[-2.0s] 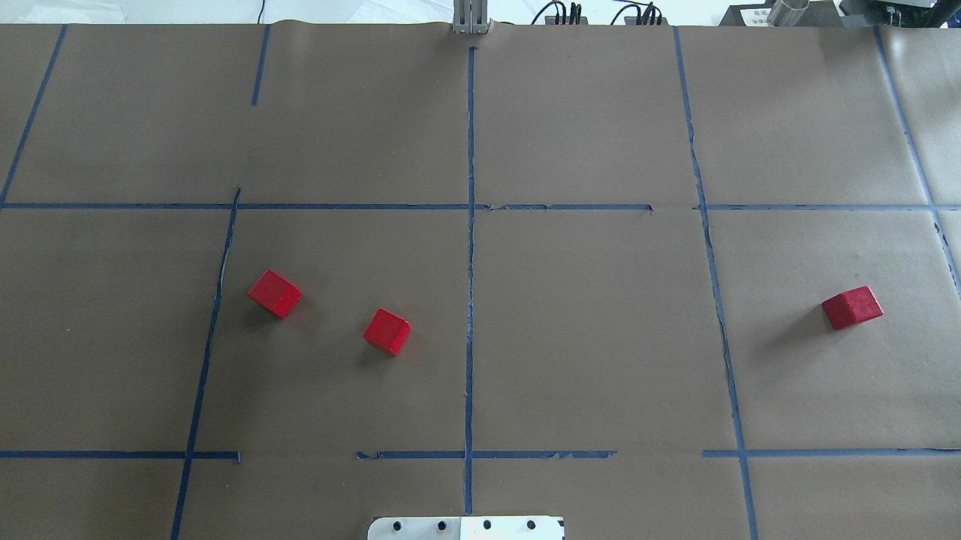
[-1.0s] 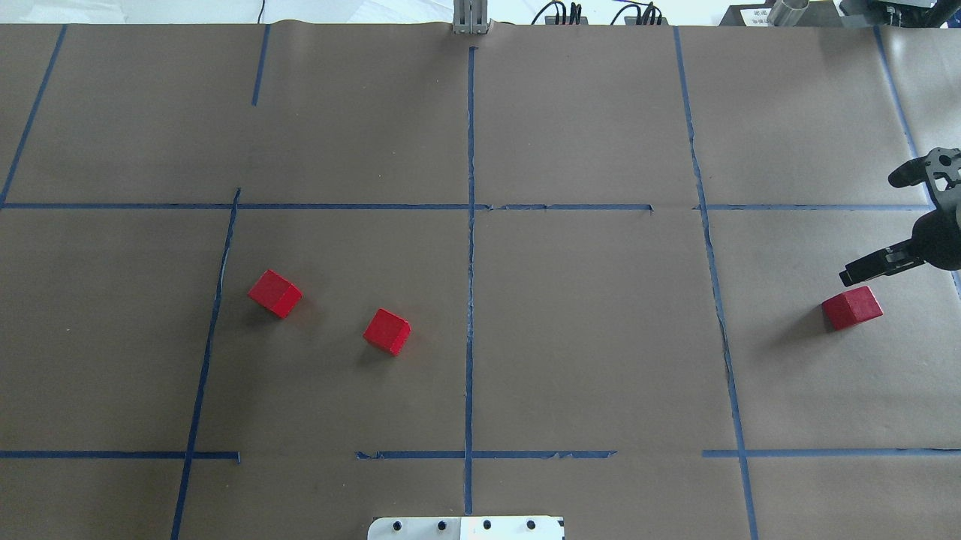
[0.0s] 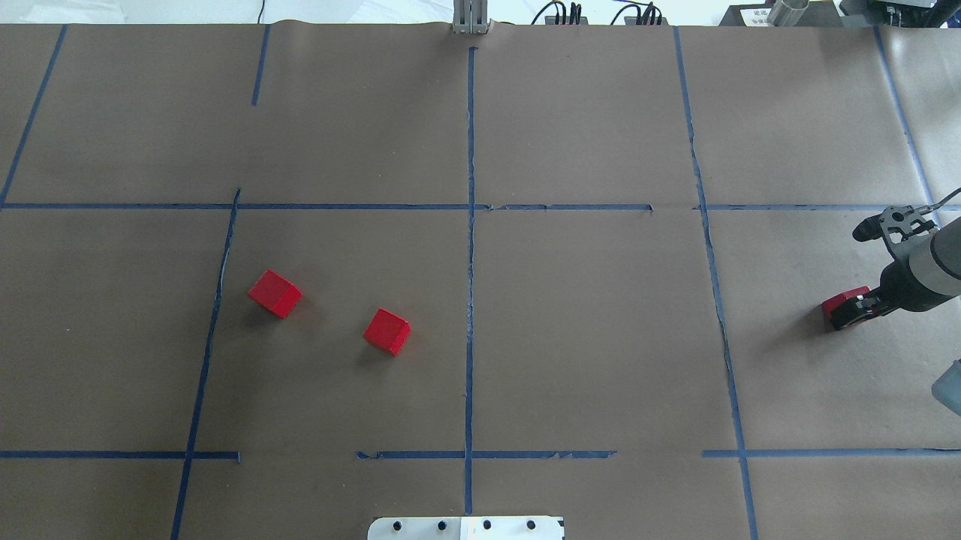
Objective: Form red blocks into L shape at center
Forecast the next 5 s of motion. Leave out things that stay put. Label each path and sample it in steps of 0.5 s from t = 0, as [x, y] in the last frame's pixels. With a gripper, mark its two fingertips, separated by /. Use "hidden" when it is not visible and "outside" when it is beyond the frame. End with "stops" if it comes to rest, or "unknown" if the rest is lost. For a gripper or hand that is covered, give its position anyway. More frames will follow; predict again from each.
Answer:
red block: [851, 307] [844, 299] [756, 253] [598, 259] [511, 291] [471, 306] stops
robot's right gripper: [831, 325]/[876, 311] [824, 316]/[852, 307] [730, 272]/[761, 267] [577, 272]/[611, 272] [475, 303]/[509, 307] [450, 321]/[483, 323] [447, 322]/[481, 325] [433, 296]/[489, 302] [493, 203]/[554, 209] [681, 127]/[738, 122] [899, 142]/[951, 126]

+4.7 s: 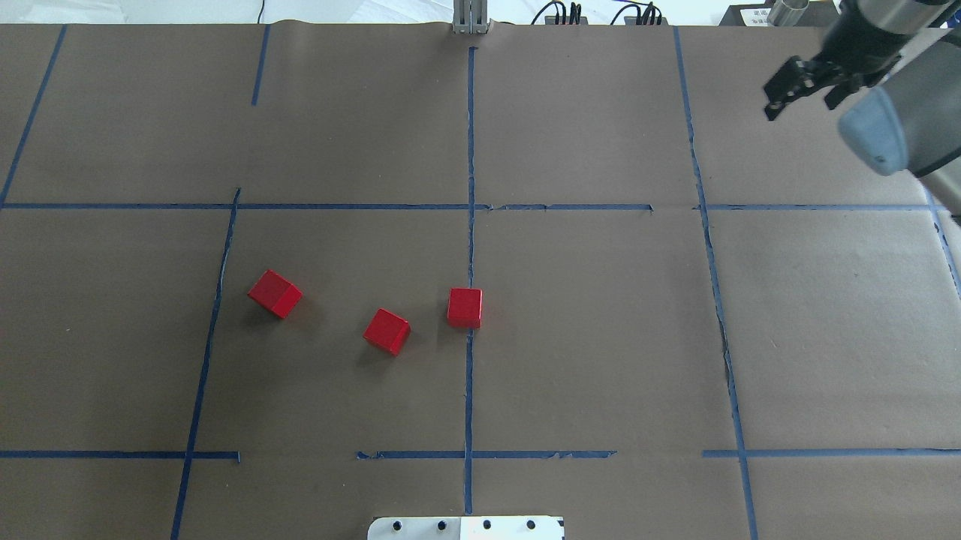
red block: [387, 332] [387, 332] [387, 332] [387, 332] [387, 332] [387, 332] [390, 334] [398, 329] [398, 279] [433, 249] [464, 269]
robot's left gripper: outside outside [48, 203]/[105, 218] [242, 262]/[302, 277] [325, 295]/[381, 308] [357, 321]/[411, 333] [369, 328]/[422, 341] [383, 326]/[415, 333] [376, 271]/[409, 275] [418, 248]/[451, 249] [451, 276]/[483, 276]
robot's right gripper: [768, 120]/[823, 110] outside outside stops

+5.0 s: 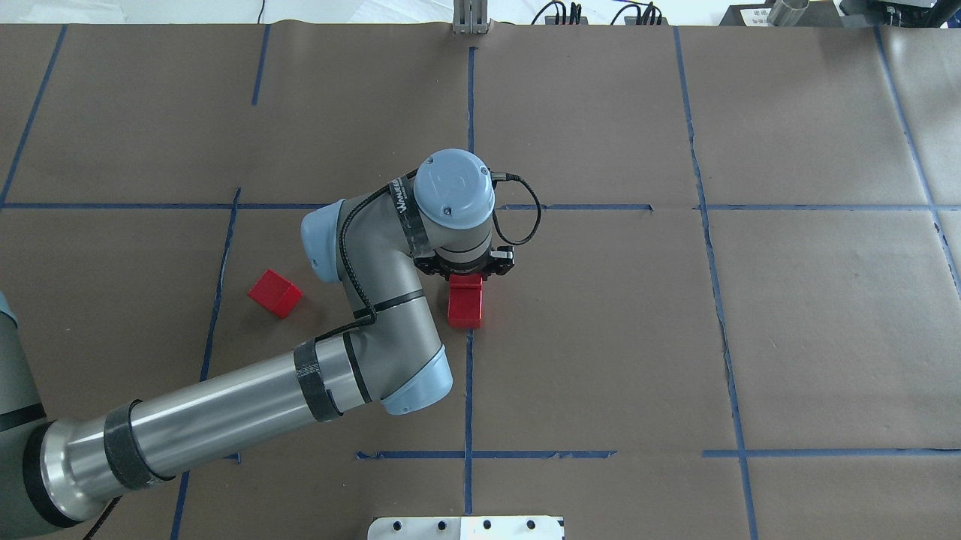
robot's left gripper: [451, 277]/[484, 277] [456, 288]/[488, 288] [454, 288]/[487, 289] [453, 289]/[485, 289] [453, 289]/[485, 290] [451, 289]/[487, 290] [442, 282]/[494, 283] [391, 245]/[448, 248] [280, 233]/[331, 253] [249, 249]/[295, 274] [254, 259]/[298, 285]

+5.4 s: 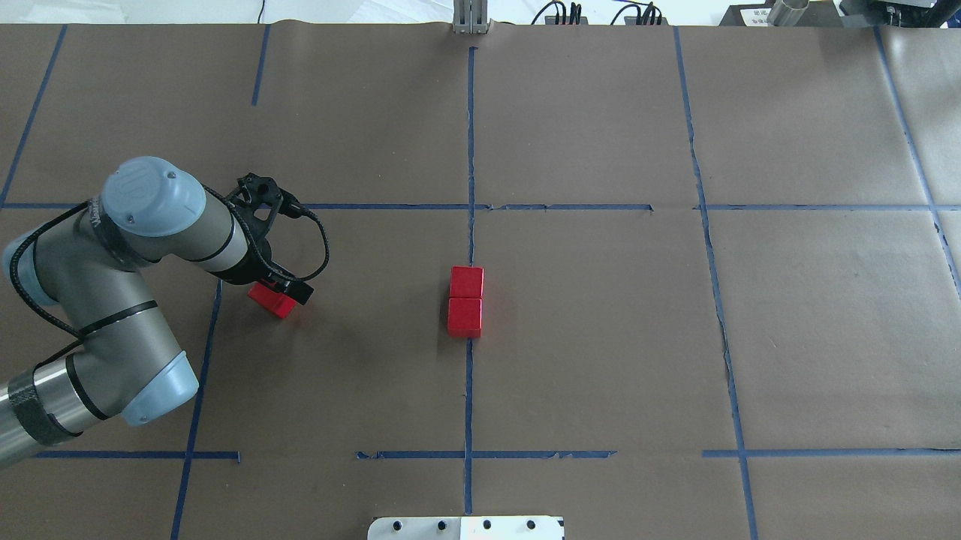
red block: [275, 294] [285, 301] [305, 295] [342, 282] [361, 279] [407, 267] [427, 274] [431, 285] stops
robot's left gripper: [261, 275]/[305, 300] [274, 296]/[312, 318] [301, 287]/[331, 297] [329, 287]/[363, 278] [351, 296]/[371, 267] [401, 290]/[404, 258] [425, 293]/[425, 262] [429, 304]/[429, 273] [430, 303]/[428, 272] [435, 308]/[434, 277] [436, 309]/[435, 277]

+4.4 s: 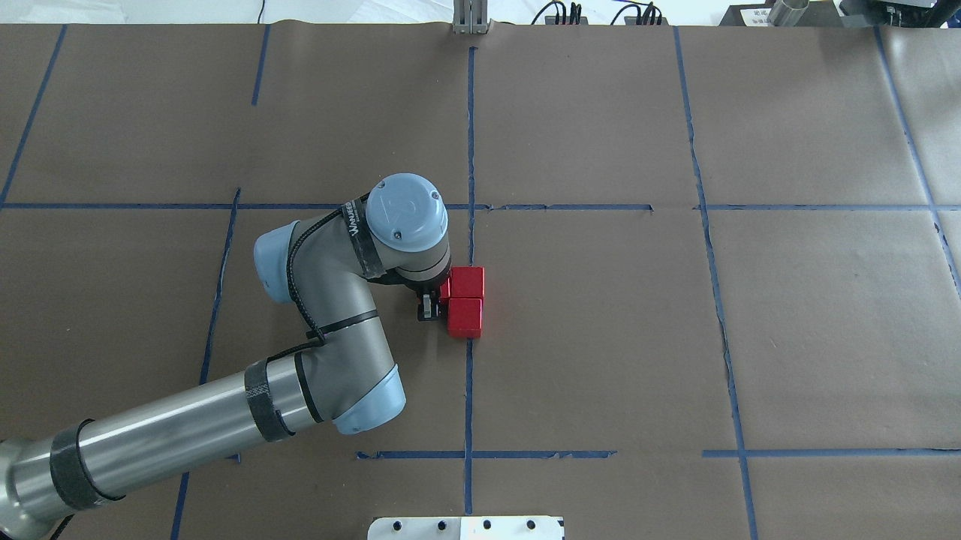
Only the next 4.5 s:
robot's left gripper: [433, 307]/[432, 276] [436, 309]/[435, 277] [435, 309]/[435, 277] [433, 316]/[437, 263] [399, 315]/[419, 259] [270, 307]/[325, 264] [90, 257]/[162, 250] outside outside outside

